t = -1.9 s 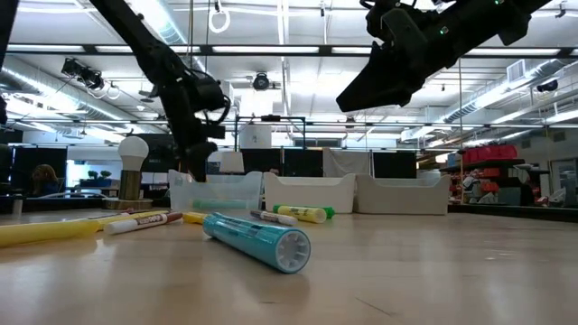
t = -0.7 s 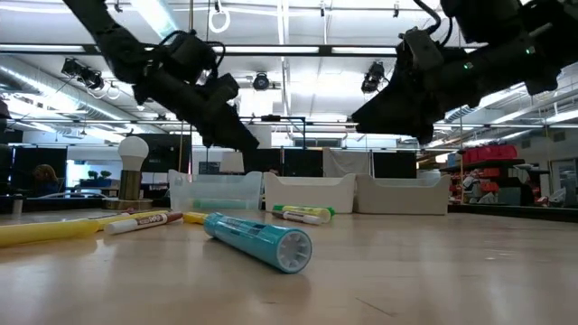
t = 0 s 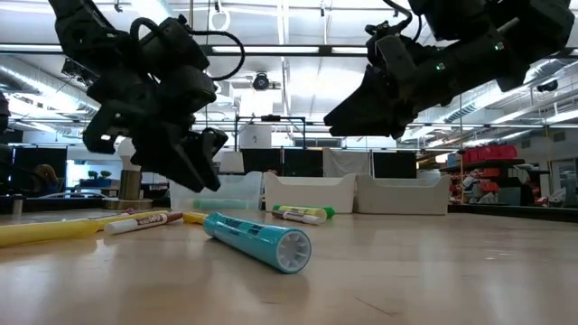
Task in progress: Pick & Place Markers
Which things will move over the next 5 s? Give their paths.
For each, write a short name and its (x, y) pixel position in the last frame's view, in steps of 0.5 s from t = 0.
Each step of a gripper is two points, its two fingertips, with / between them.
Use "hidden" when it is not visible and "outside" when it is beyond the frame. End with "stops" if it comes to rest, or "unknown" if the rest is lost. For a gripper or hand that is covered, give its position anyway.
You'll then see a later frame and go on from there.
golden yellow marker: (219, 220) (224, 220) (238, 218) (238, 218) (238, 218) (238, 218) hidden hidden hidden hidden hidden
grey marker with black cap: (86, 220) (81, 220) (70, 220) (69, 220) (78, 220) (84, 220) stops
clear plastic bin: (215, 191) (215, 191) (215, 191) (215, 191) (215, 191) (215, 191) (217, 191) (220, 190) (223, 190) stops
white plastic bin: (309, 193) (309, 193) (309, 193) (309, 193) (309, 193) (309, 193) (311, 193) (315, 193) (318, 193) stops
robot's left gripper: (215, 189)/(198, 190) (212, 220)/(198, 224) (223, 198)/(221, 198) (239, 130)/(235, 129) (243, 192)/(227, 194) (228, 232)/(224, 232) (258, 154)/(256, 155) (296, 169)/(294, 171) (300, 184)/(296, 188) (313, 142)/(310, 147) (286, 117)/(286, 117)
robot's right gripper: (325, 123)/(330, 133) (325, 125)/(331, 134) (340, 121)/(343, 131) (361, 107)/(364, 119) (360, 109)/(362, 121) (359, 107)/(361, 119) (360, 108)/(362, 120) (368, 113)/(369, 125) (367, 114)/(369, 126) (366, 112)/(368, 124) (373, 130)/(378, 140)

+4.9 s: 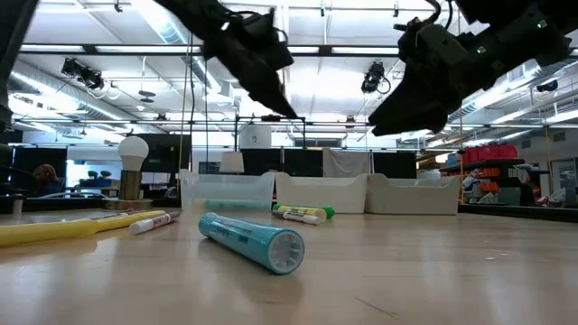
white marker with brown cap: (154, 222) (154, 222) (154, 222) (154, 222) (154, 222) (154, 222) (156, 222) (162, 222) (176, 223) (195, 223) (211, 224)
grey marker with black cap: (86, 220) (86, 220) (86, 220) (86, 220) (86, 220) (70, 221) (46, 221) (23, 177) (231, 61) (289, 29) (338, 33)
robot's left gripper: (295, 116)/(294, 115) (242, 108)/(242, 108) (194, 92)/(194, 92) (145, 91)/(145, 91) (97, 185)/(108, 178) (102, 221)/(120, 216) (87, 228)/(92, 227) (75, 178)/(77, 177) (254, 50)/(255, 46) outside outside
robot's right gripper: (370, 122)/(373, 133) (371, 121)/(375, 134) (366, 81)/(366, 95) (390, 41)/(392, 59) (375, 66)/(377, 83) (374, 66)/(376, 83) (374, 66)/(376, 83) (371, 69)/(374, 85) (315, 80)/(318, 97) (267, 18)/(270, 43) (284, 37)/(284, 39)

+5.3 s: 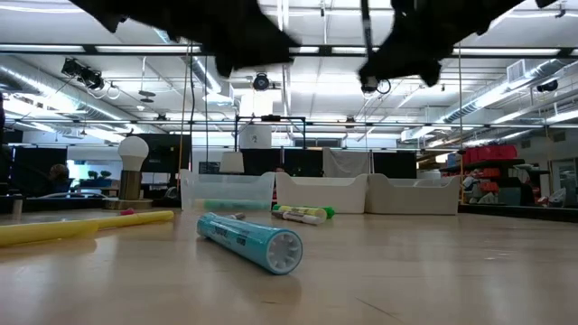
grey marker with black cap: (368, 36) (386, 116) (394, 174) (402, 184) (405, 185) hidden hidden hidden hidden hidden hidden
robot's left gripper: (292, 61)/(298, 48) (261, 137)/(269, 134) (260, 124)/(267, 121) (261, 123)/(267, 121) (268, 118)/(274, 114) (270, 103)/(275, 99) (260, 81)/(263, 75) (220, 86)/(221, 79) (122, 170)/(127, 159) (127, 220)/(135, 215) (128, 229)/(129, 229)
robot's right gripper: (357, 77)/(357, 78) (394, 145)/(395, 145) (404, 191)/(405, 191) (425, 202)/(426, 201) (427, 201)/(429, 200) (403, 163)/(405, 162) (347, 108)/(347, 109) (334, 118)/(334, 118) (354, 121)/(354, 121) stops

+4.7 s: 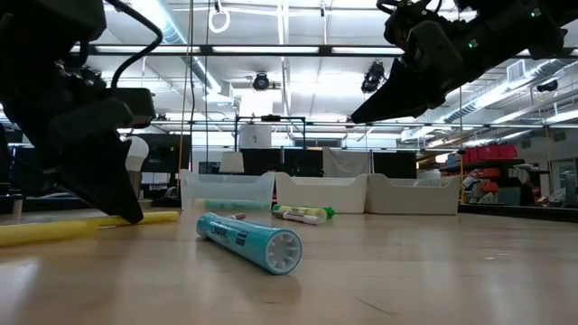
slim yellow highlighter: (121, 219) (116, 218) (247, 95) (257, 59) (268, 23) (317, 40) (316, 114) (315, 170) hidden hidden hidden
robot's left gripper: (129, 228)/(135, 227) (128, 226)/(129, 226) (259, 90)/(259, 87) outside outside (294, 26)/(295, 5) (266, 119)/(273, 110) stops
robot's right gripper: (353, 120)/(353, 120) (353, 120)/(353, 120) (338, 118)/(339, 119) (276, 25)/(281, 43) outside/(267, 4) (303, 53)/(303, 55) (319, 124)/(319, 124) (321, 190)/(322, 190) (334, 201)/(335, 200) (332, 200)/(335, 199) (311, 143)/(312, 143)

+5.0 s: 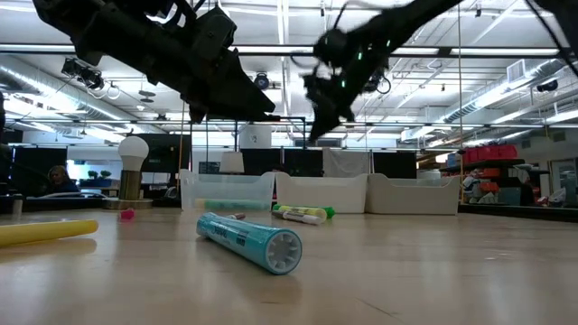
teal highlighter: (248, 242) (248, 242) (248, 242) (248, 242) (248, 242) (249, 242) (251, 241) (254, 167) (255, 105) (239, 151) (226, 200)
robot's left gripper: (265, 116)/(271, 107) (200, 74)/(205, 65) (118, 94)/(115, 76) (106, 129)/(77, 115) (200, 171)/(147, 171) (235, 205)/(182, 212) (236, 228)/(187, 234) (228, 175)/(208, 175) (240, 104)/(238, 104) (212, 141)/(212, 143) (212, 176)/(209, 179)
robot's right gripper: (311, 143)/(312, 143) (311, 111)/(311, 111) (362, 160)/(362, 160) (356, 145)/(356, 145) (355, 145)/(356, 145) (357, 149)/(358, 149) stops

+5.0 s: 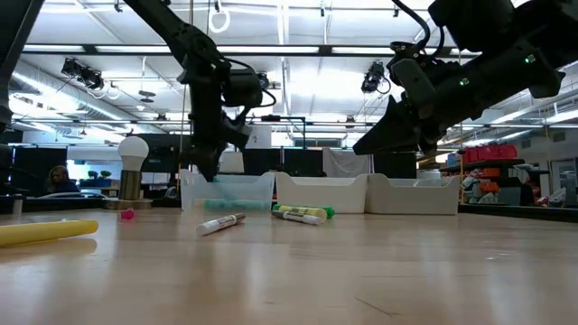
white marker with black cap: (296, 217) (296, 217) (296, 217) (296, 217) (296, 217) (296, 217) (296, 217) (296, 217) (294, 217) (285, 217) (269, 217)
thick yellow highlighter: (303, 214) (303, 214) (303, 214) (303, 214) (303, 214) (303, 214) (303, 214) (303, 214) (307, 214) (317, 214) (320, 214)
robot's left gripper: (212, 176)/(209, 179) (225, 179)/(223, 183) (231, 159)/(231, 162) (240, 125)/(241, 124) (234, 117)/(234, 117) (248, 130)/(248, 129) (245, 117)/(245, 117) (209, 129)/(209, 128) stops
robot's right gripper: (354, 151)/(354, 151) (355, 152)/(355, 152) (355, 152)/(355, 152) (358, 163)/(358, 163) (352, 155)/(354, 157) (331, 138)/(340, 145) (325, 144)/(336, 152) (321, 164)/(332, 169) (298, 211)/(307, 211) (292, 211)/(300, 209) (274, 218)/(282, 215)

